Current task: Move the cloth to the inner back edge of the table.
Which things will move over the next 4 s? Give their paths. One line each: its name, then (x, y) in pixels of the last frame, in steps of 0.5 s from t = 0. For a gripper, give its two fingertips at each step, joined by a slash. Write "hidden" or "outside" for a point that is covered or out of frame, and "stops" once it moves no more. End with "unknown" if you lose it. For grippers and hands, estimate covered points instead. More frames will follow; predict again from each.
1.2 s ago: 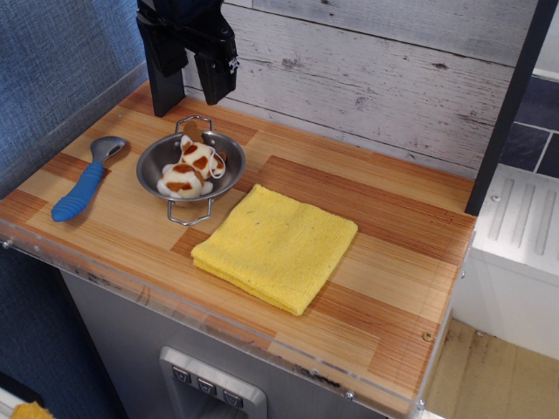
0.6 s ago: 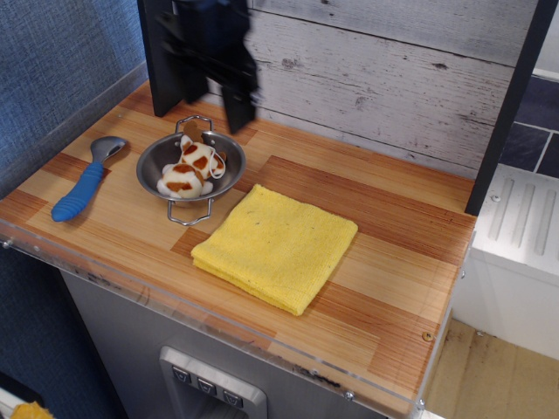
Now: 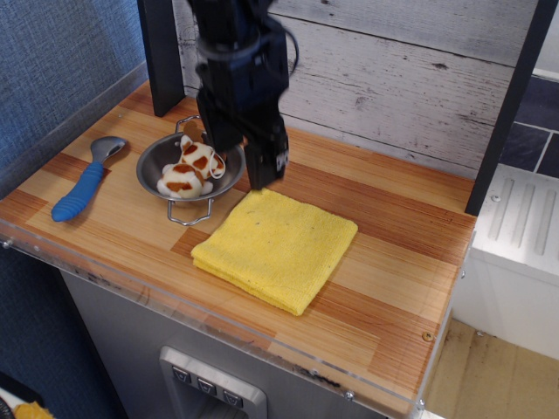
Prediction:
yellow folded cloth: (276, 247) (276, 247) (276, 247) (277, 245) (314, 226) (360, 206) (408, 200) (409, 203) (405, 206)
black robot gripper: (225, 149)/(260, 188) (234, 201)/(264, 245) (244, 230)/(270, 275) (247, 235)/(272, 278) (284, 216)/(310, 256) (330, 196)/(358, 234) (378, 190)/(409, 228) (383, 186)/(414, 225) (381, 169)/(414, 207)

